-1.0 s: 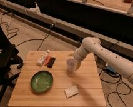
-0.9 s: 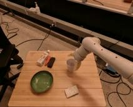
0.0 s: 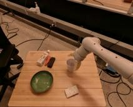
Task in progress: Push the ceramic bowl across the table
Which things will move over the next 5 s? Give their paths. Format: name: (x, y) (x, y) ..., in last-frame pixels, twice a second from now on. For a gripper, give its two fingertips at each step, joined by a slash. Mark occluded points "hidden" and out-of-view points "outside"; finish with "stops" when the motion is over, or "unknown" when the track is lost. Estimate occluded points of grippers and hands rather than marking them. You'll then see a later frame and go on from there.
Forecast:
green ceramic bowl: (42, 82) (42, 82) (42, 82) (42, 82) (42, 82) (42, 82) (42, 82) (42, 82) (42, 82) (40, 82) (36, 81)
robot's right gripper: (74, 71)/(68, 58) (74, 71)/(68, 58) (72, 67)/(69, 62) (71, 65)/(70, 64) (68, 68)/(68, 67) (63, 75)/(63, 74) (60, 81)/(59, 81) (59, 82)/(59, 81) (57, 86)/(56, 85) (54, 86)/(54, 85) (49, 85)/(48, 84)

